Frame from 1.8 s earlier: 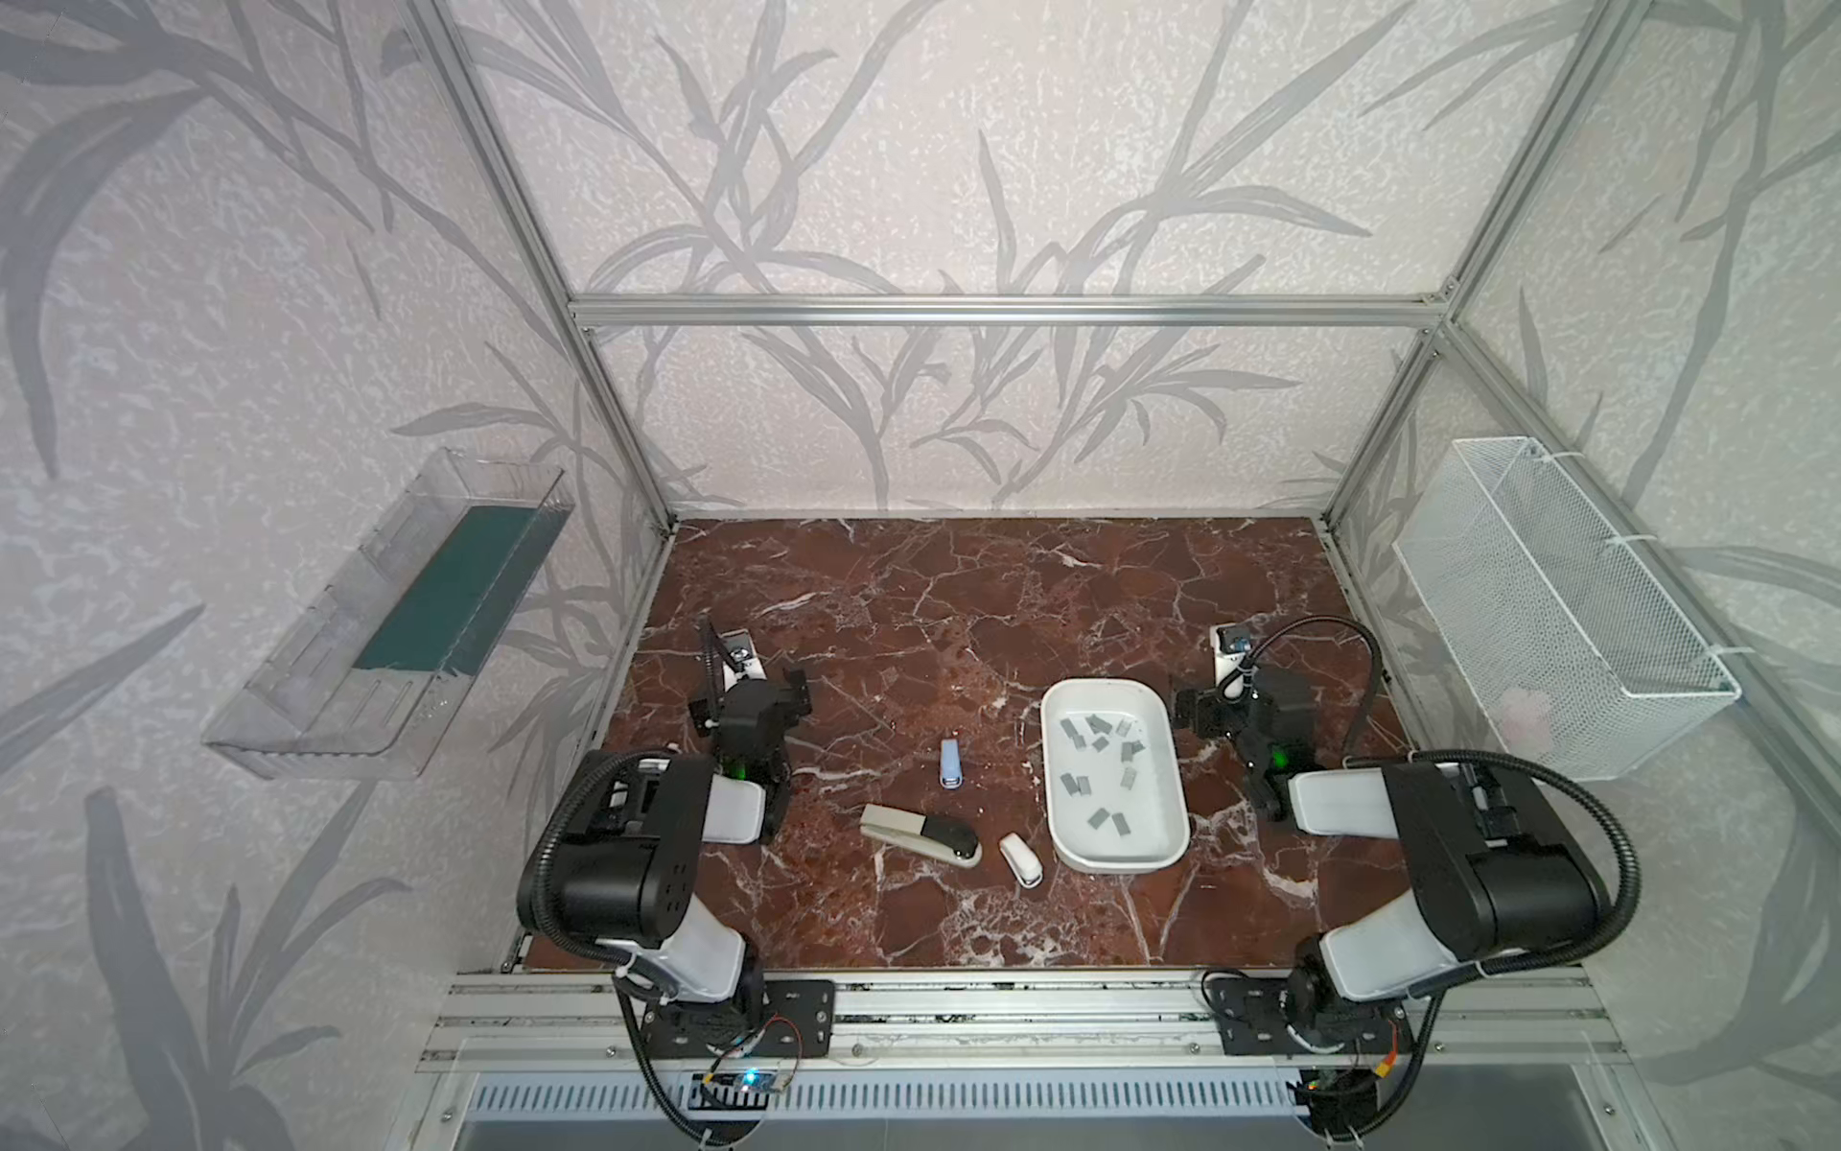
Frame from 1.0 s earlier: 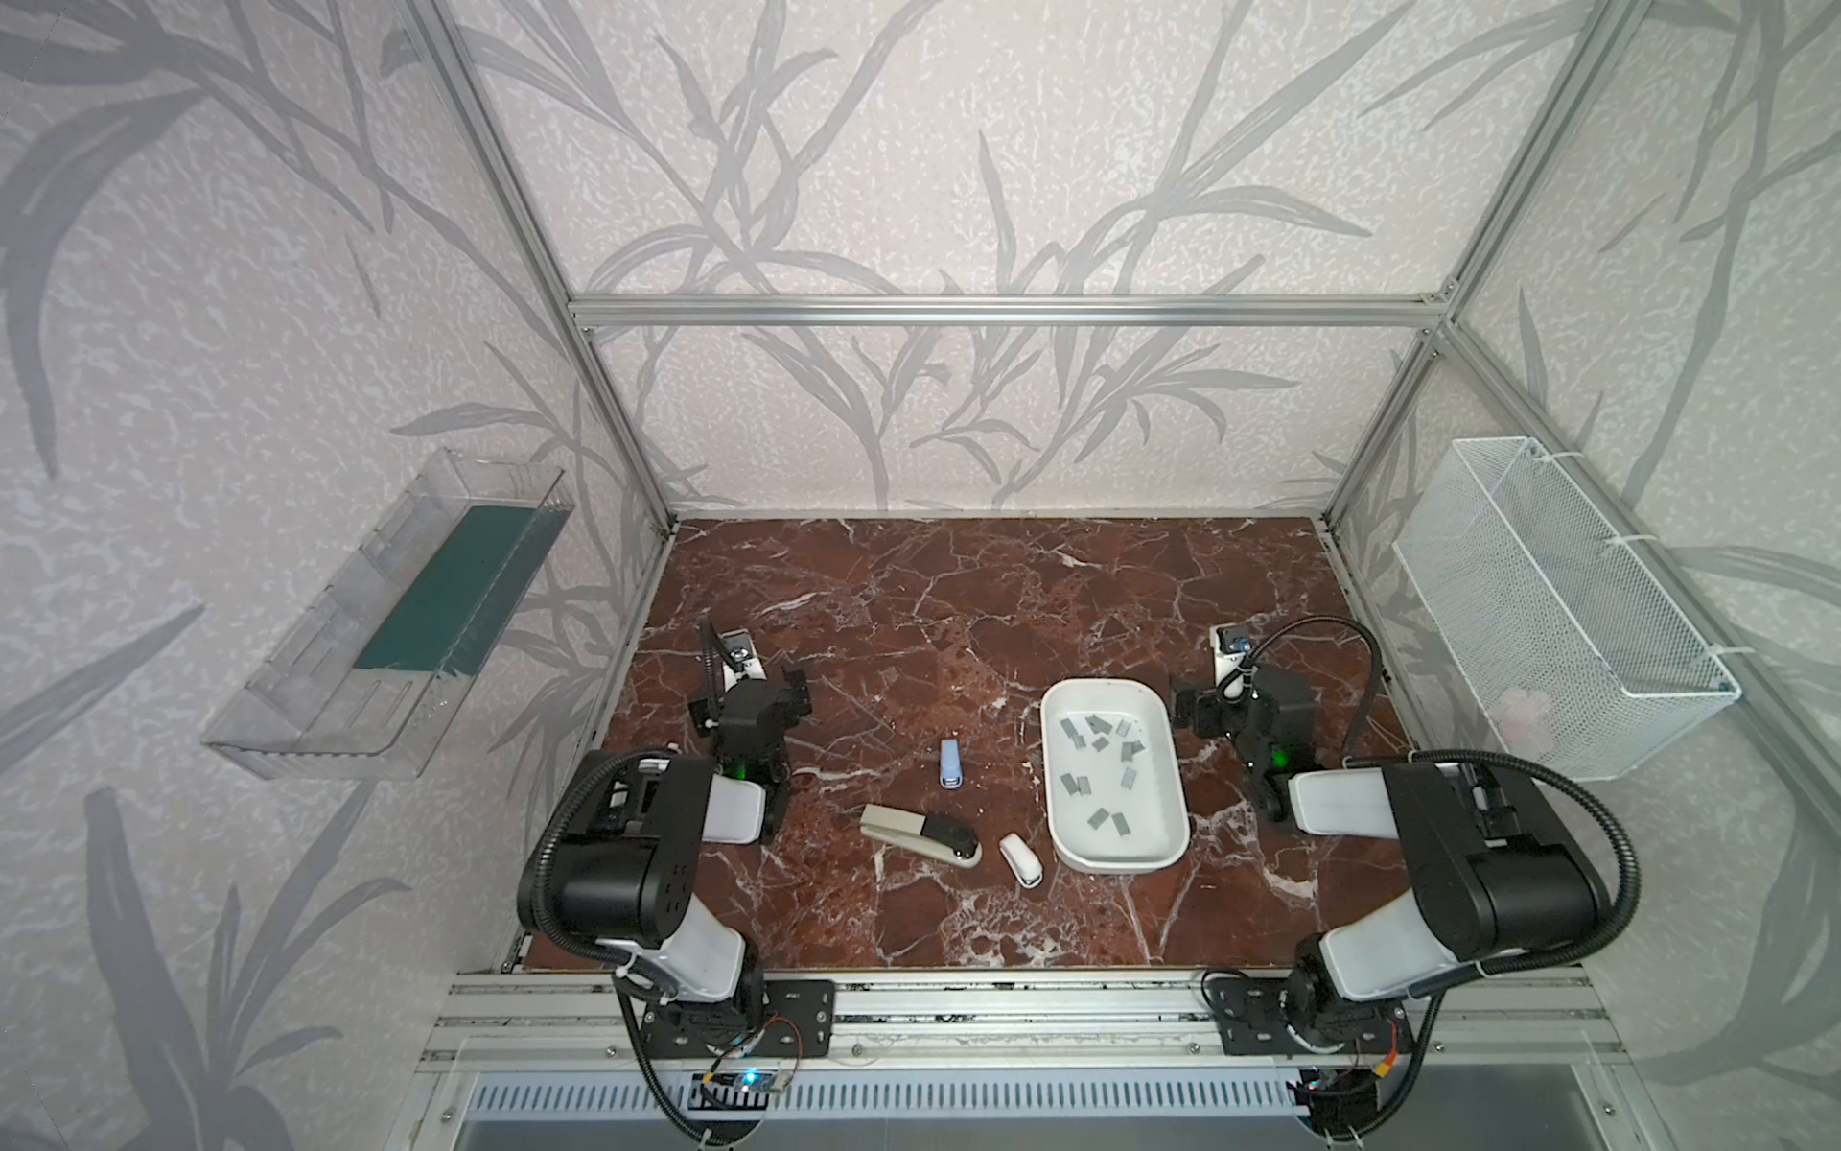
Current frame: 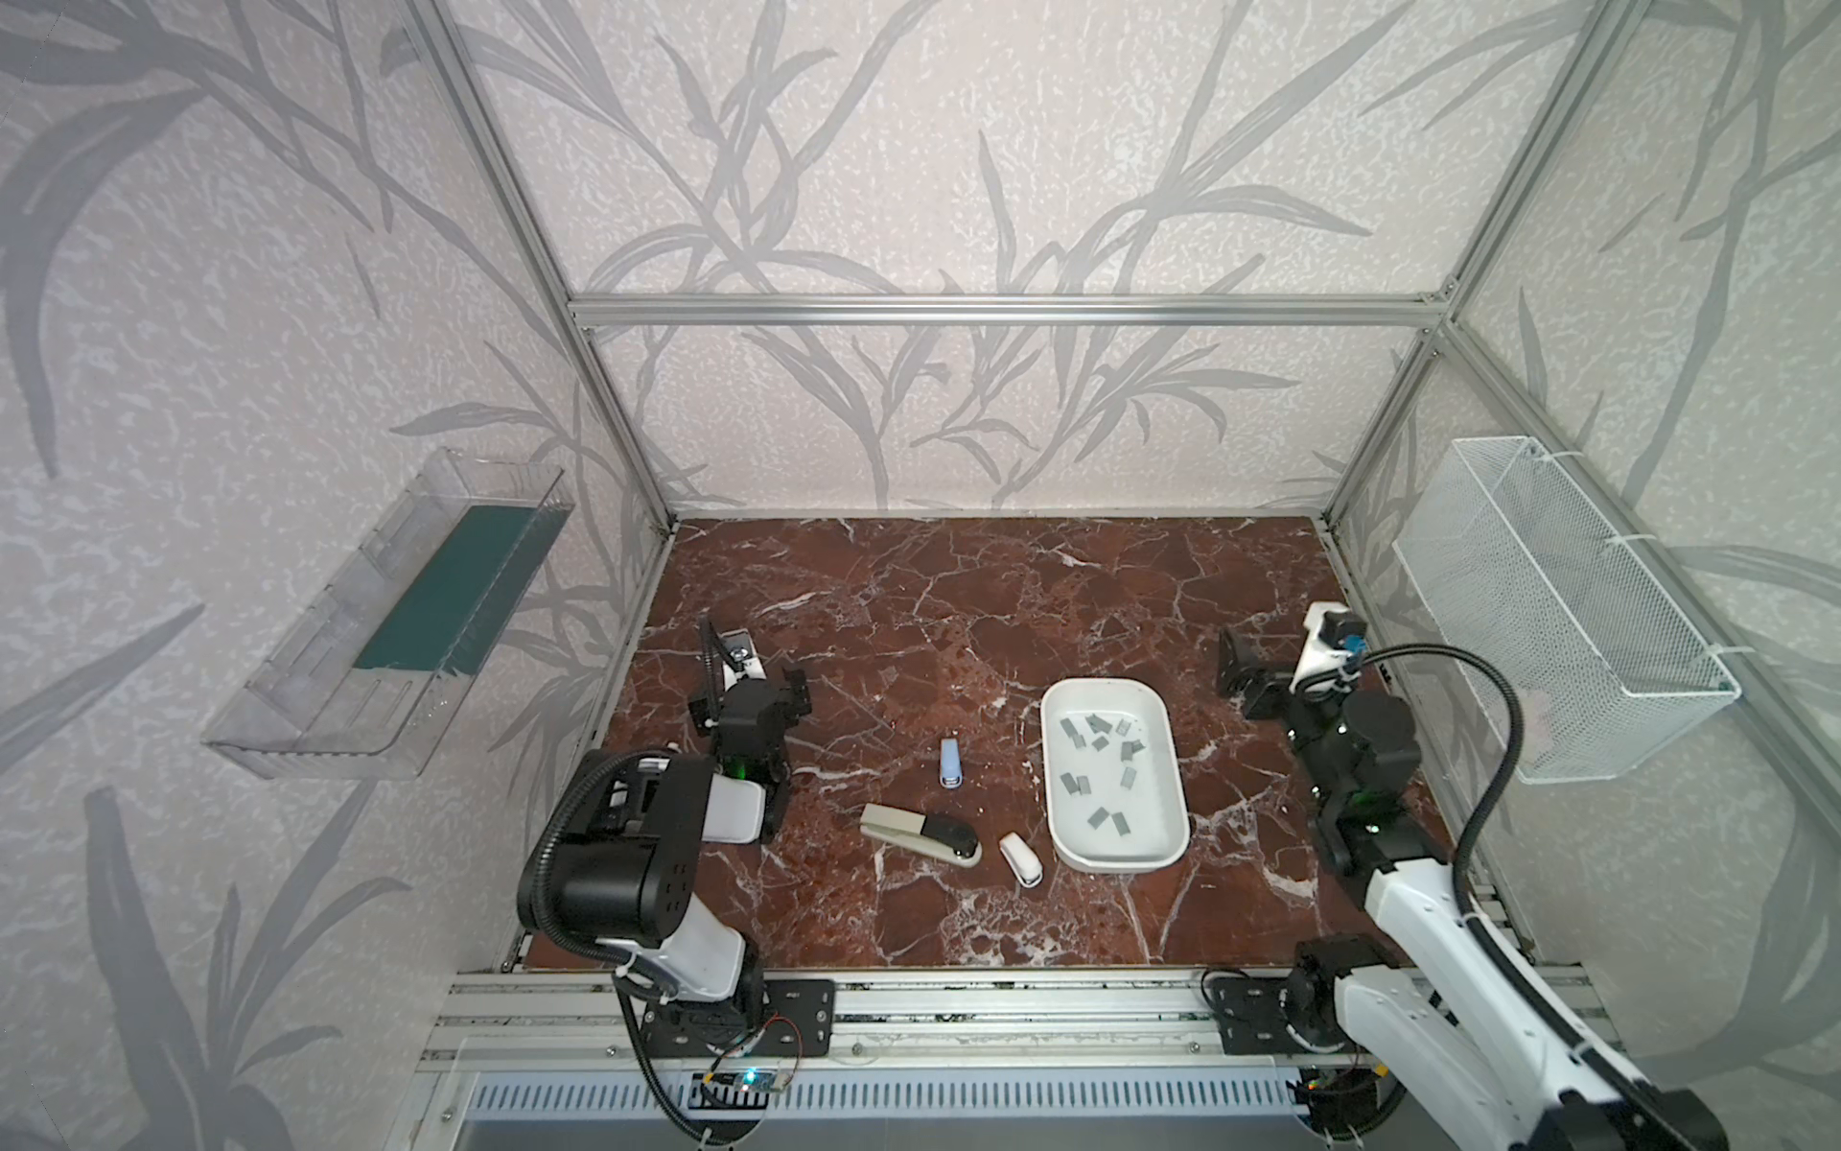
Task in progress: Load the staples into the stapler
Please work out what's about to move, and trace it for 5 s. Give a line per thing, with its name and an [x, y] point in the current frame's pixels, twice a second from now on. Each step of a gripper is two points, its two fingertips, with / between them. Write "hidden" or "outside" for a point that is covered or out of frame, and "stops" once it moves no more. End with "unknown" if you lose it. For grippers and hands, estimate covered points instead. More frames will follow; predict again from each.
large beige and black stapler: [920, 834] [920, 834] [920, 834] [920, 834] [920, 834] [922, 832] [931, 799] [948, 774] [957, 784] [963, 793] [971, 796]
robot's left gripper: [706, 679]/[778, 662] [725, 578]/[805, 566] [842, 575]/[909, 600] [963, 662]/[969, 733] [970, 801]/[952, 859] [963, 820]/[950, 859] [959, 822]/[953, 841] [981, 741]/[975, 764] [979, 767]/[972, 790] [989, 780]/[980, 802] [995, 782]/[986, 804]
robot's right gripper: [1221, 629]/[1296, 630] [1224, 624]/[1268, 649] [1098, 724]/[1133, 697] [1124, 771]/[1173, 735] [1147, 769]/[1208, 746] [1152, 771]/[1212, 746] [1141, 779]/[1199, 750] [1074, 829]/[1098, 783] [1016, 828]/[1037, 774] [1001, 820]/[1018, 775] [989, 809]/[1002, 773]

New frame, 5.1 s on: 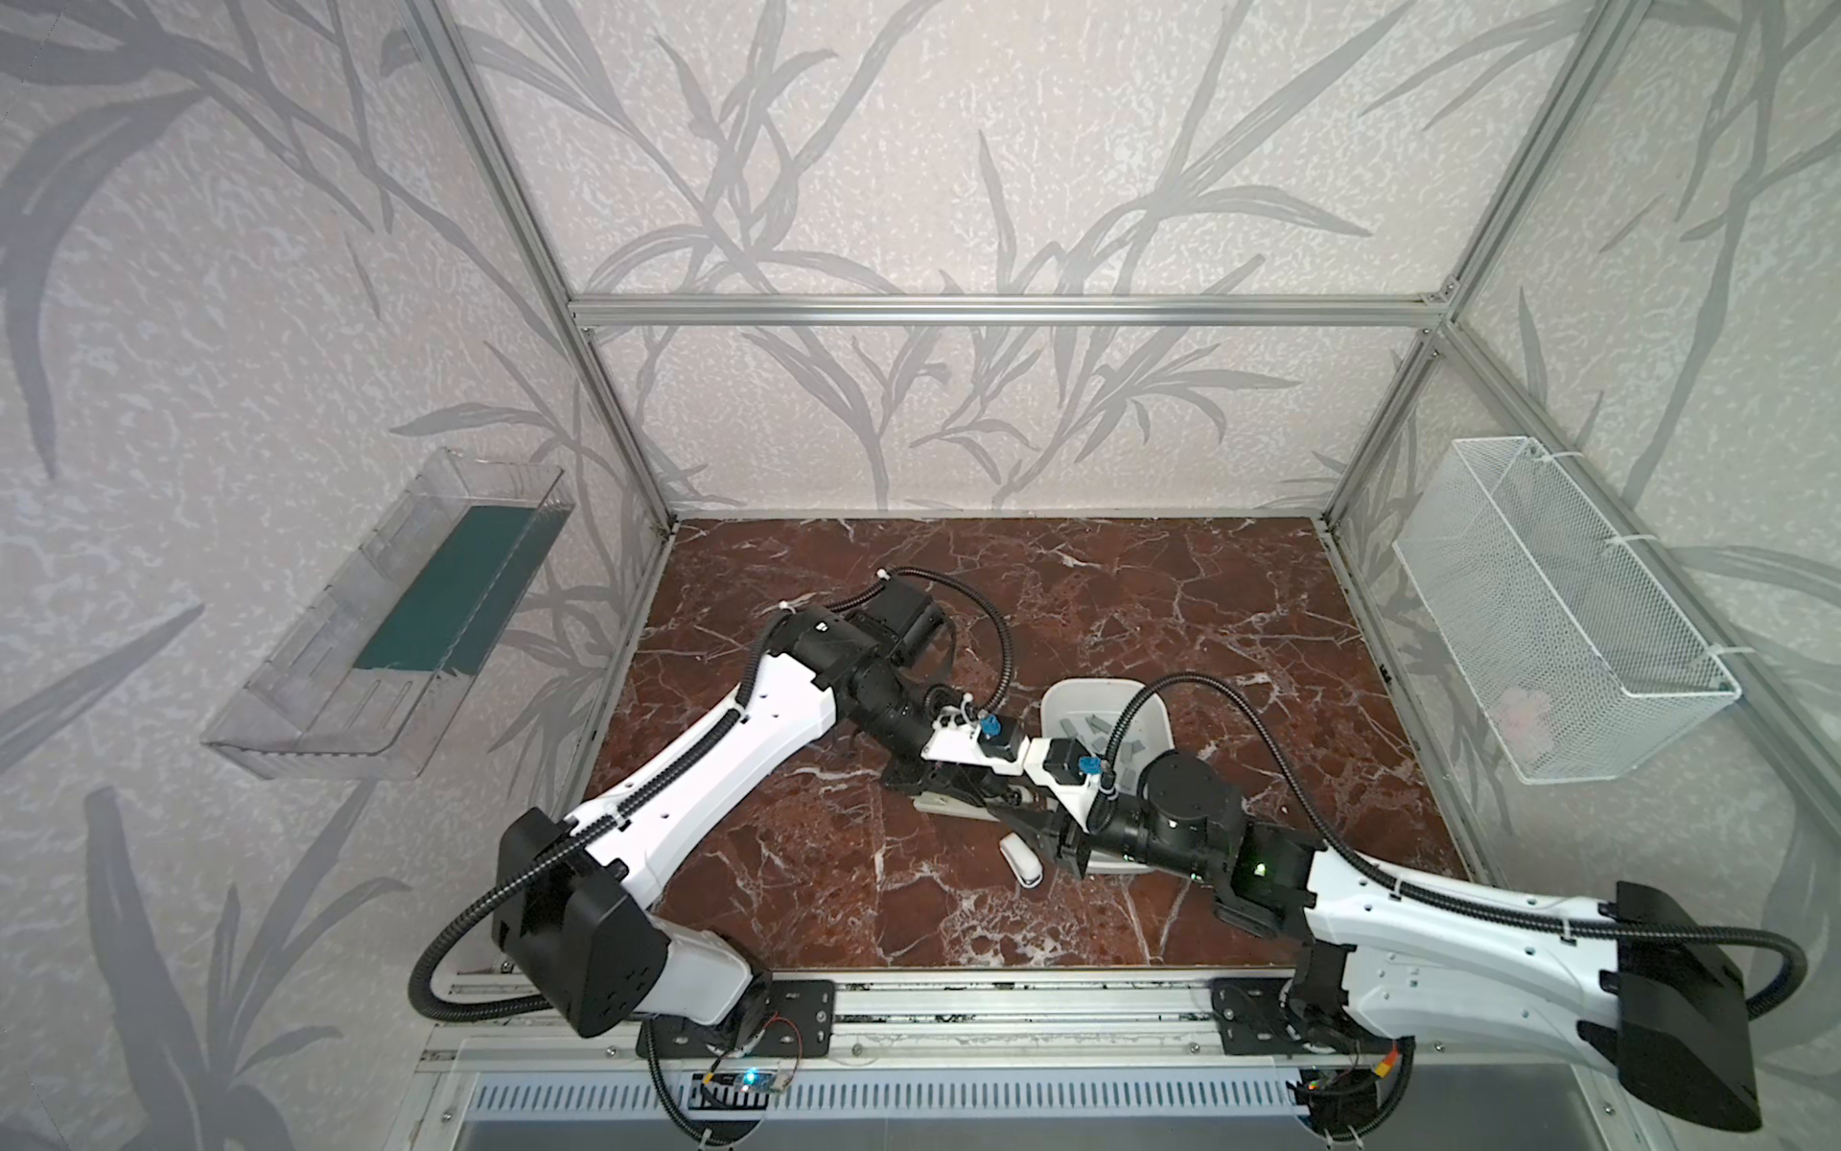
large beige and black stapler: [972, 797] [969, 794] [964, 792] [959, 793] [963, 789] [969, 782] [975, 767] [975, 748] [967, 728] [958, 725] [924, 716]
robot's left gripper: [995, 781]/[986, 804] [991, 777]/[982, 800] [989, 769]/[981, 792] [986, 760]/[978, 784] [991, 757]/[984, 781] [994, 746]/[986, 771] [990, 695]/[988, 719] [981, 657]/[985, 685] [933, 604]/[956, 631] [903, 599]/[931, 619] [864, 601]/[891, 611]
robot's right gripper: [989, 807]/[1001, 775] [991, 793]/[997, 780] [993, 791]/[998, 778] [1013, 828]/[1018, 817] [1006, 826]/[1013, 808] [1000, 819]/[1005, 806] [1004, 802]/[1011, 791] [997, 788]/[1005, 778] [1000, 781]/[1010, 773] [988, 771]/[998, 763] [963, 761]/[973, 754]

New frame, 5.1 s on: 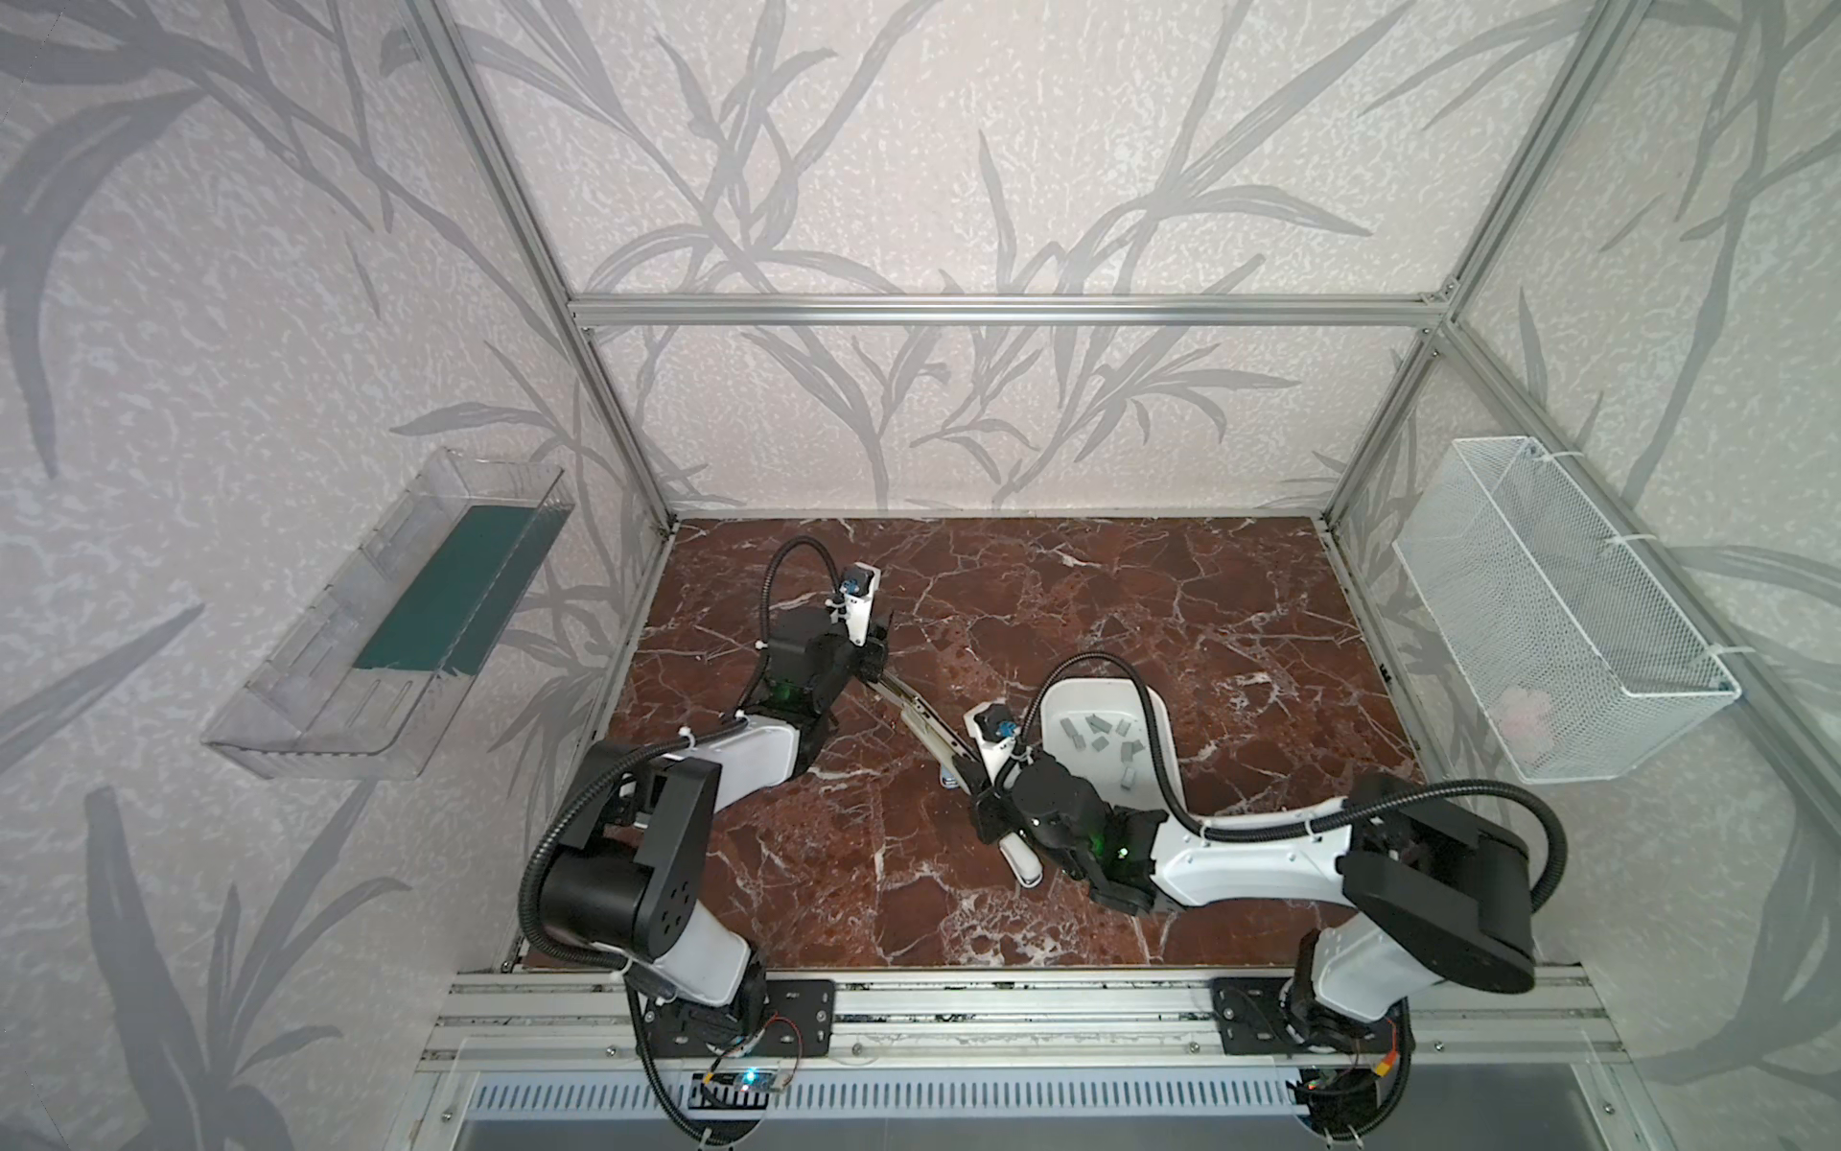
large beige and black stapler: [918, 714] [918, 673] [906, 659] [916, 648] stops
white tray of staples: [1113, 774] [1113, 774] [1113, 774] [1113, 774] [1113, 774] [1116, 773] [1139, 768] [1162, 760] stops
robot's left gripper: [865, 602]/[891, 612] [858, 598]/[890, 608] [790, 637]/[858, 624] [767, 682]/[832, 651] [815, 675]/[879, 670] [888, 682]/[941, 699] [942, 714]/[982, 751] [1002, 837]/[1001, 890] [1029, 855]/[1012, 907] stops
robot's right gripper: [955, 756]/[966, 749] [947, 709]/[957, 703] [935, 696]/[945, 691] [935, 683]/[952, 677] [962, 691]/[1006, 677] [1040, 763]/[1083, 750] [1083, 776]/[1112, 768] [1099, 762]/[1133, 754] [1108, 750]/[1166, 737] [1165, 745]/[1225, 744] [1165, 740]/[1225, 740]

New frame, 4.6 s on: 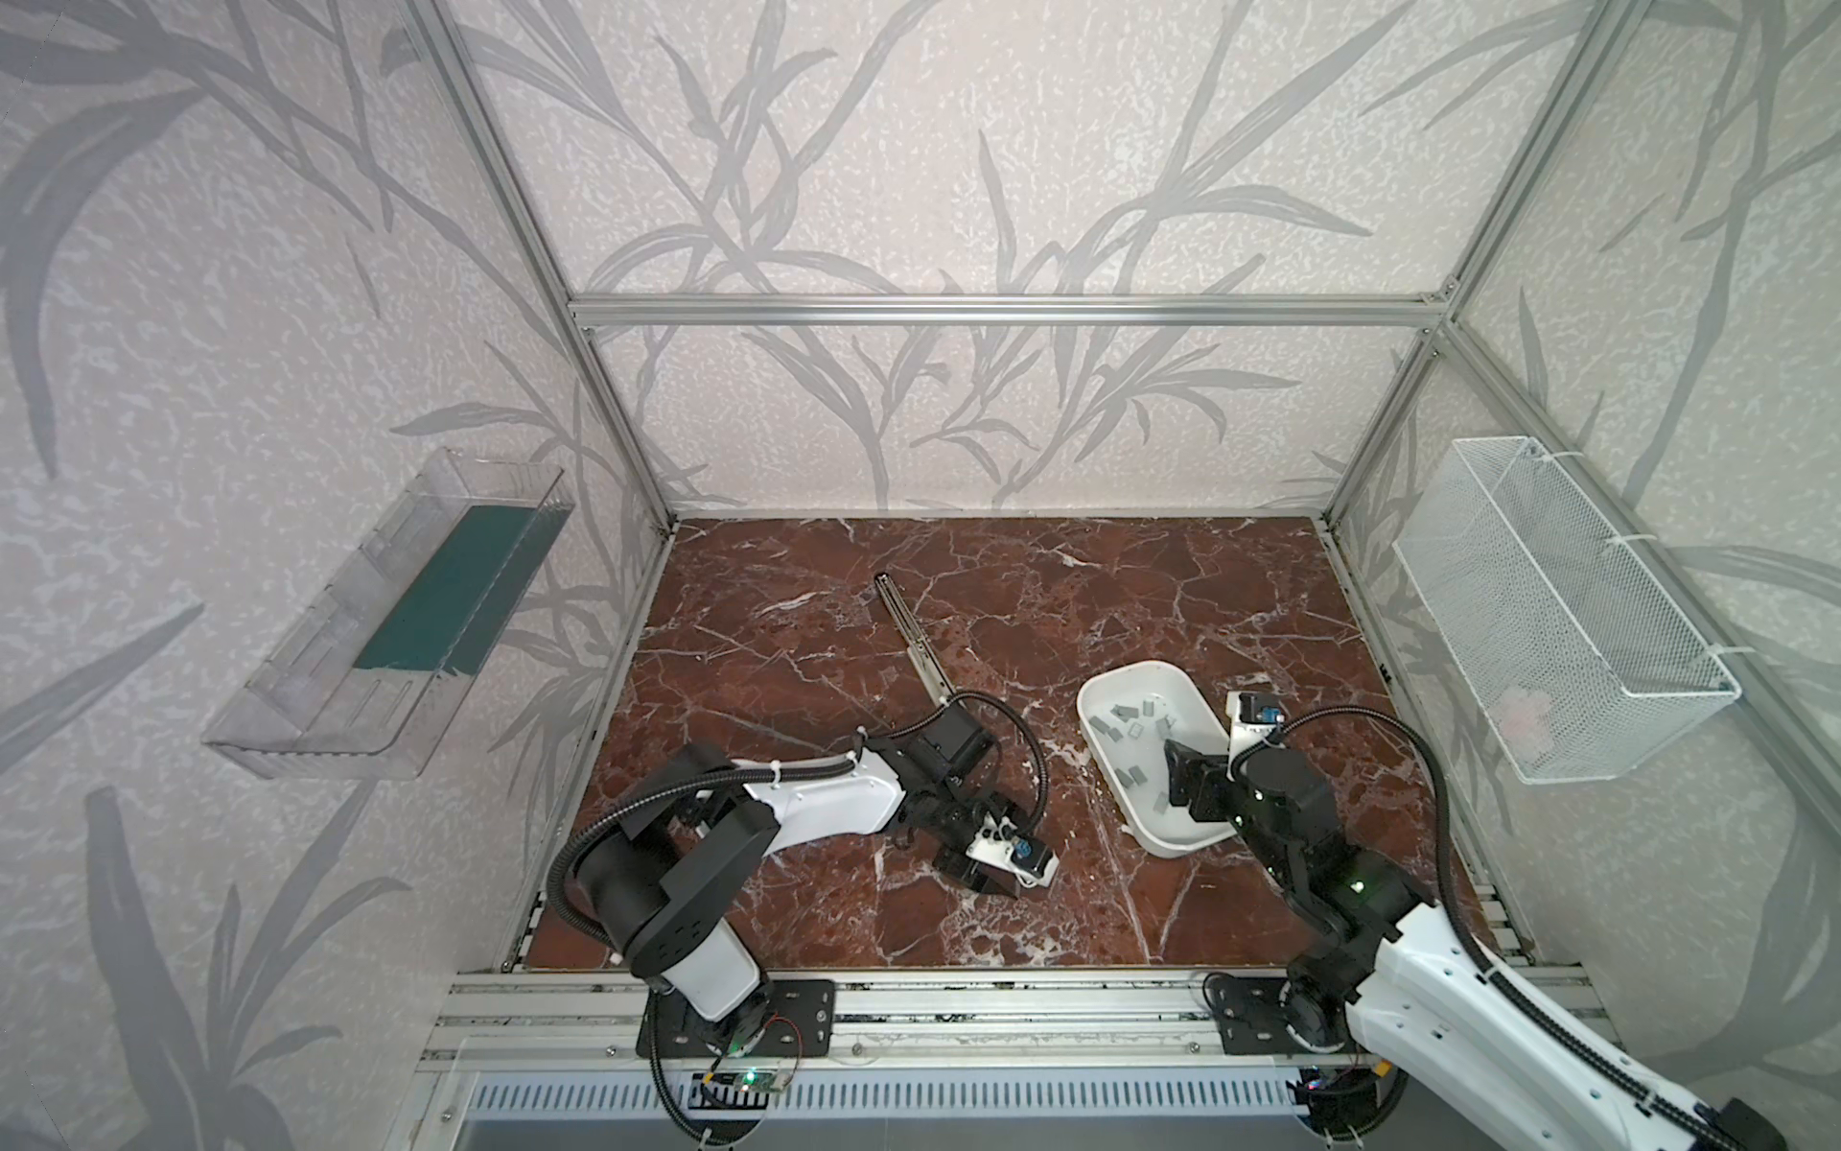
small white stapler: [1021, 860] [1021, 860] [1021, 860] [1021, 860] [1007, 812] [1006, 787] [1011, 770] [1004, 776] [1006, 774] [1014, 777] [1025, 767]
robot's left gripper: [1038, 854]/[1016, 899] [1037, 861]/[1017, 895] [1037, 863]/[1016, 897] [1033, 863]/[1020, 883] [1019, 815]/[1013, 834] [1015, 771]/[1016, 790] [1015, 762]/[1018, 783] [1010, 770]/[1012, 790] [1008, 763]/[1011, 784] [994, 768]/[996, 788] [985, 760]/[989, 778]
robot's right gripper: [1167, 745]/[1227, 744] [1165, 740]/[1224, 740] [1164, 740]/[1223, 740] [1164, 741]/[1223, 741] [1097, 768]/[1137, 755] [1042, 780]/[1063, 772] [1029, 776]/[1044, 771] [1016, 775]/[1024, 772] [1019, 769]/[1021, 768] [1051, 769]/[1054, 768] [1064, 767]/[1066, 767]

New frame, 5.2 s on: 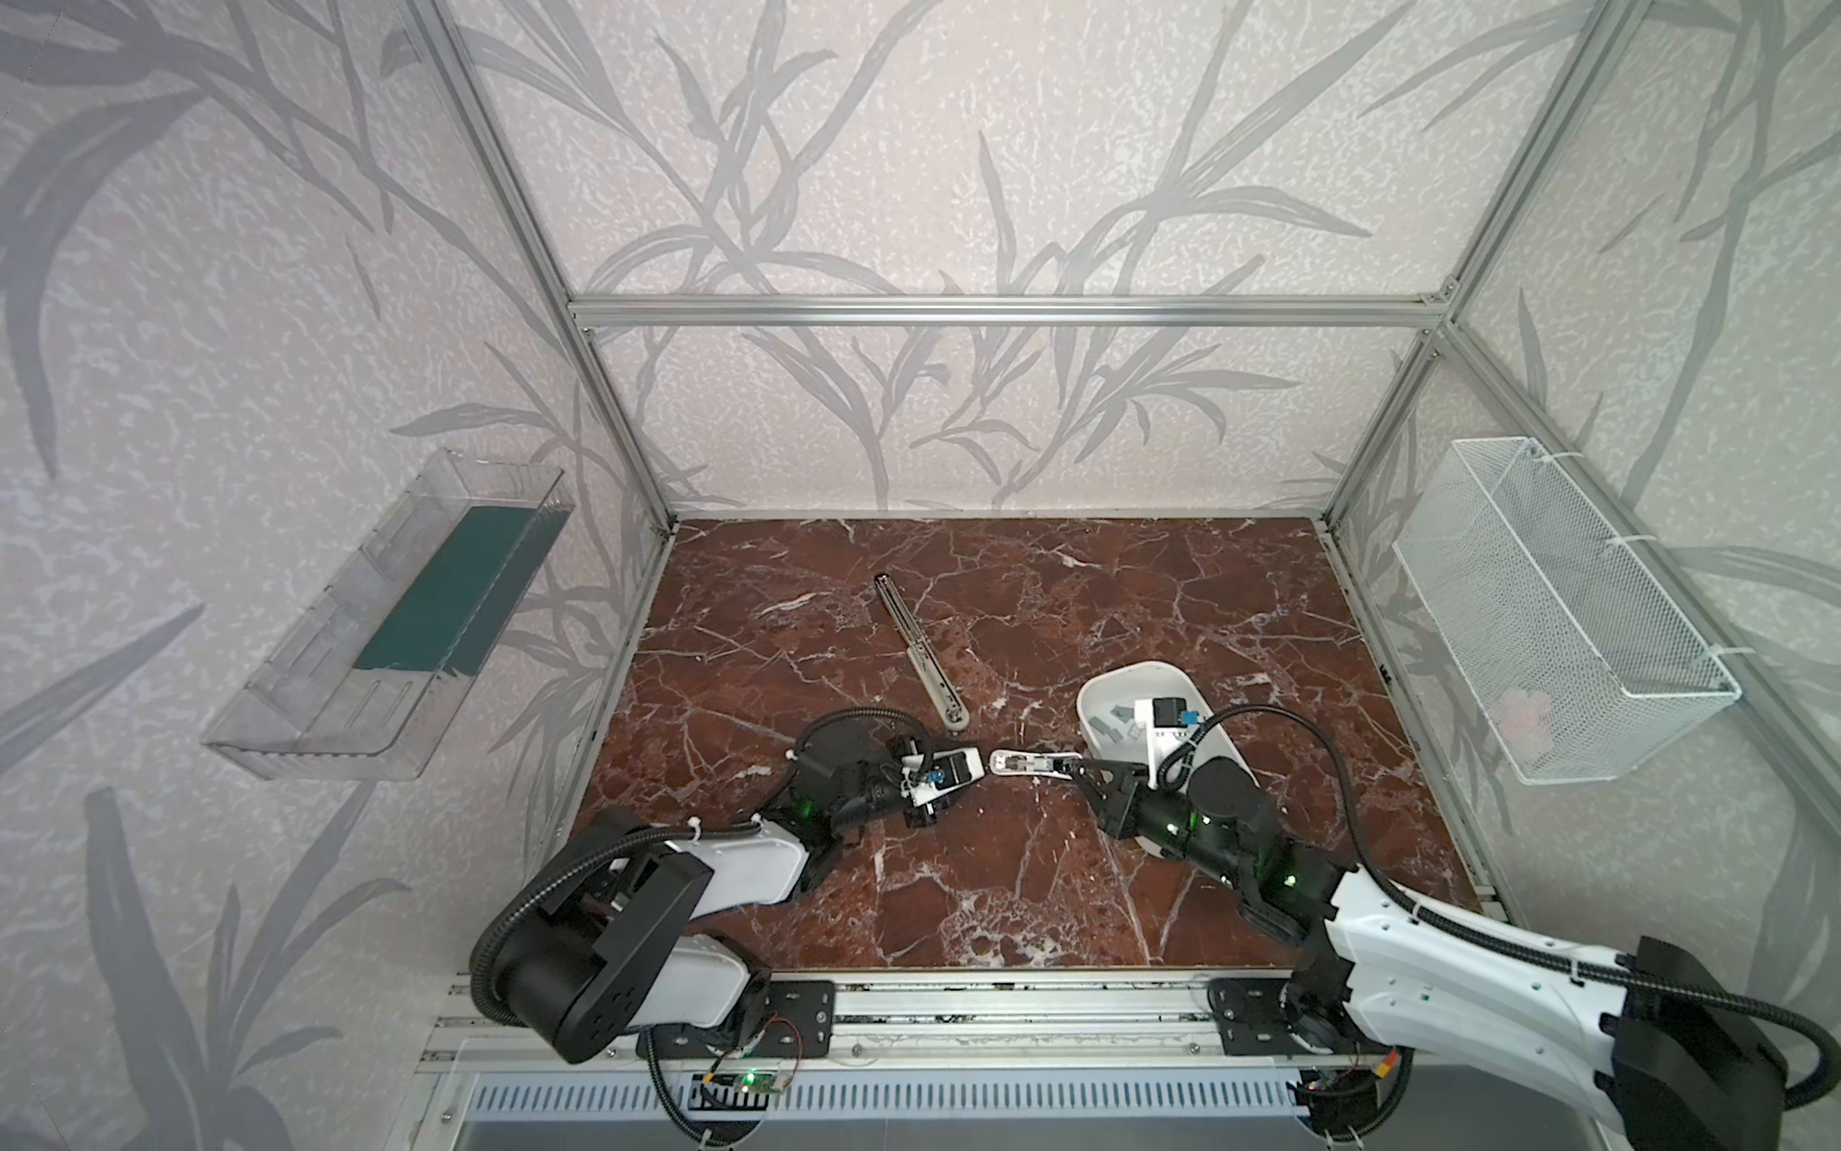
small white stapler: [1033, 765] [1028, 775] [1019, 780] [1023, 784] [1024, 788] [1004, 832] [1021, 806] [1041, 780] stops
robot's left gripper: [978, 745]/[986, 774] [987, 744]/[995, 778] [1024, 778]/[1025, 817] [1035, 771]/[1037, 803] [1036, 779]/[1036, 800] [1022, 825]/[1014, 843] [1040, 802]/[1028, 822] [1058, 782]/[1045, 801] [1062, 770]/[1038, 800] [1082, 690]/[1058, 720] [1025, 614]/[1003, 647]
robot's right gripper: [1069, 765]/[1072, 764] [1073, 771]/[1076, 771] [1047, 781]/[1050, 780] [1041, 784]/[1044, 783] [1042, 782]/[1054, 780] [1098, 761]/[1124, 757] [1187, 720]/[1237, 725] [1219, 725]/[1272, 736] stops

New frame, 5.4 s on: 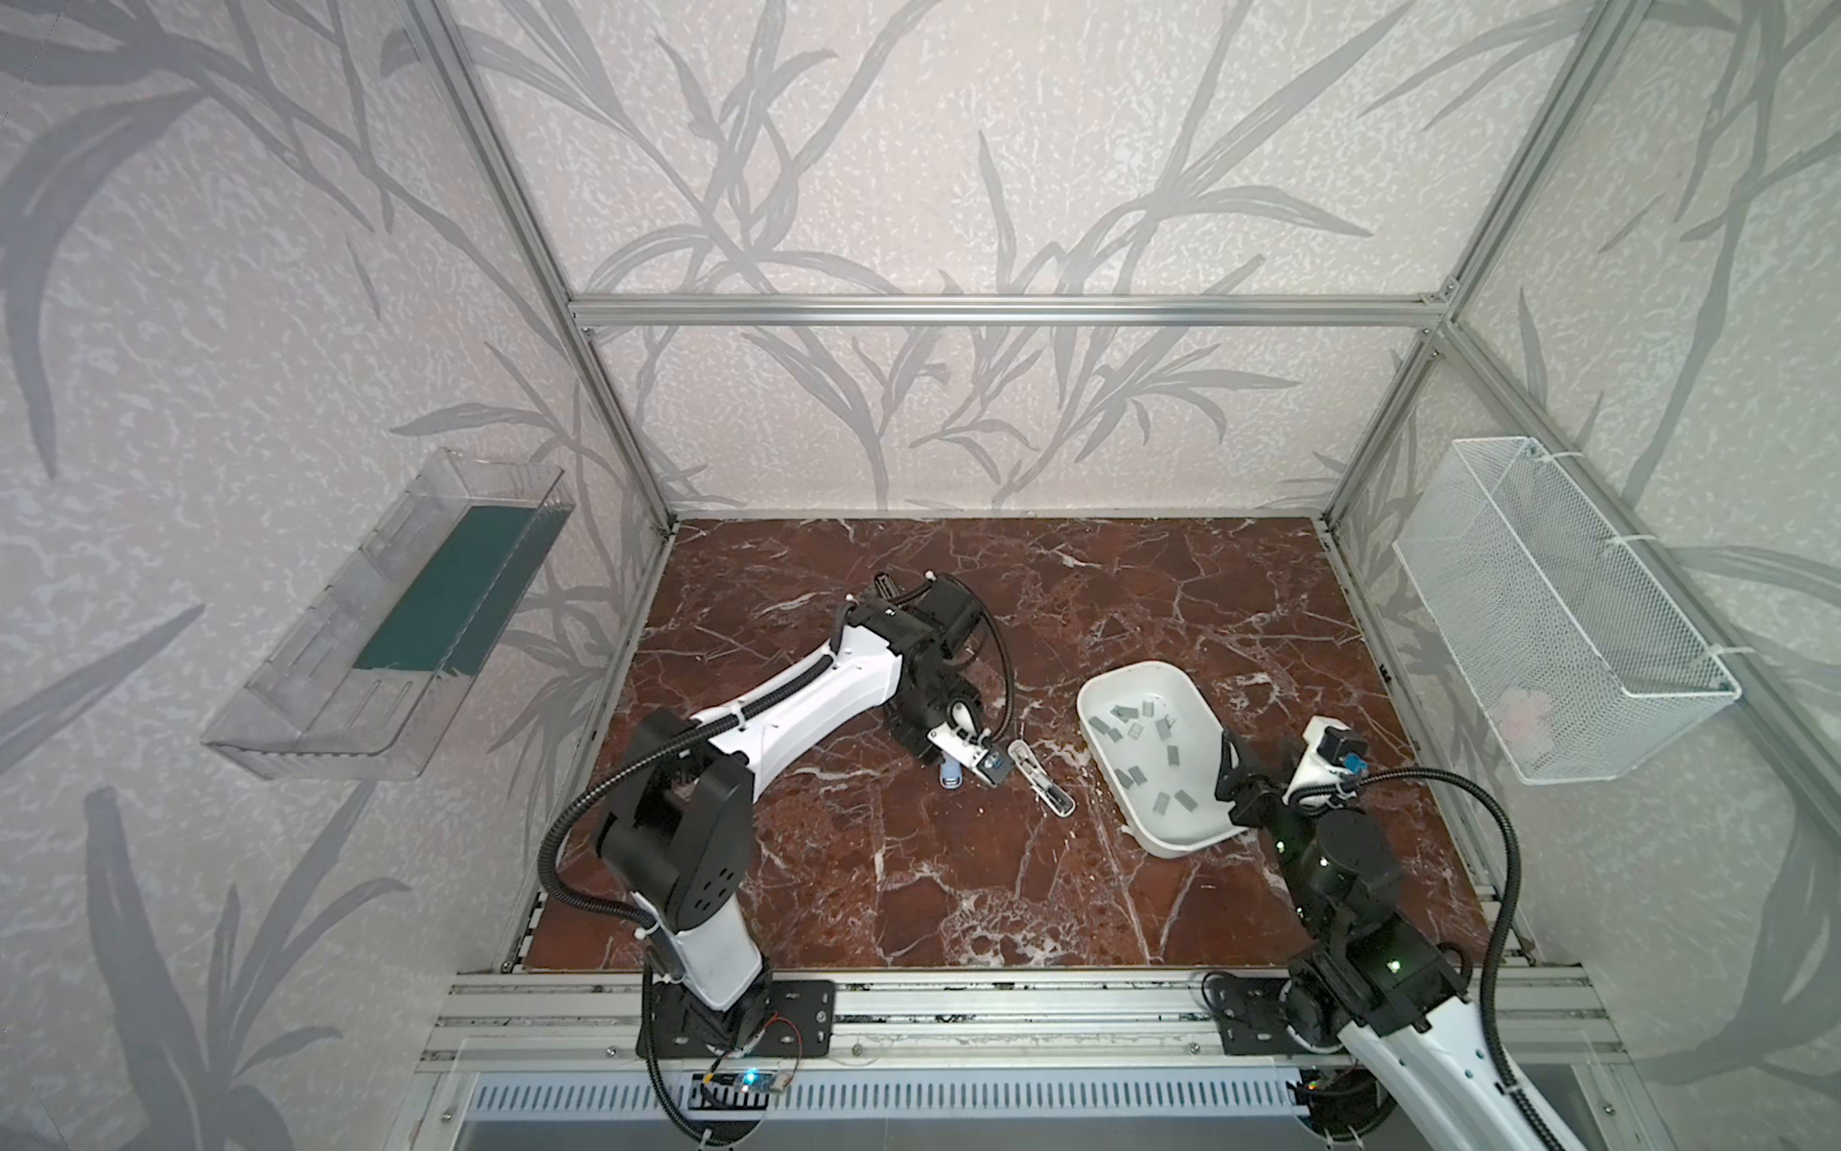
small blue stapler: [949, 763] [949, 763] [949, 763] [977, 766] [1011, 771] [1046, 776] [1038, 766] [1035, 782] [1037, 794] stops
robot's left gripper: [969, 731]/[943, 760] [973, 743]/[945, 766] [969, 743]/[937, 768] [969, 762]/[946, 779] [976, 757]/[961, 768] [1023, 705]/[1013, 724] [996, 734]/[996, 756] [1015, 756]/[1014, 780] [1021, 766]/[1019, 790] stops
robot's right gripper: [1227, 731]/[1280, 740] [1227, 731]/[1280, 740] [1226, 731]/[1279, 740] [1226, 731]/[1279, 740] [1225, 733]/[1279, 742] [1218, 736]/[1272, 743] [1146, 731]/[1179, 729] [1034, 780]/[1054, 768] [1036, 769]/[1055, 758] [1024, 779]/[1038, 771] [1020, 781]/[1029, 777]

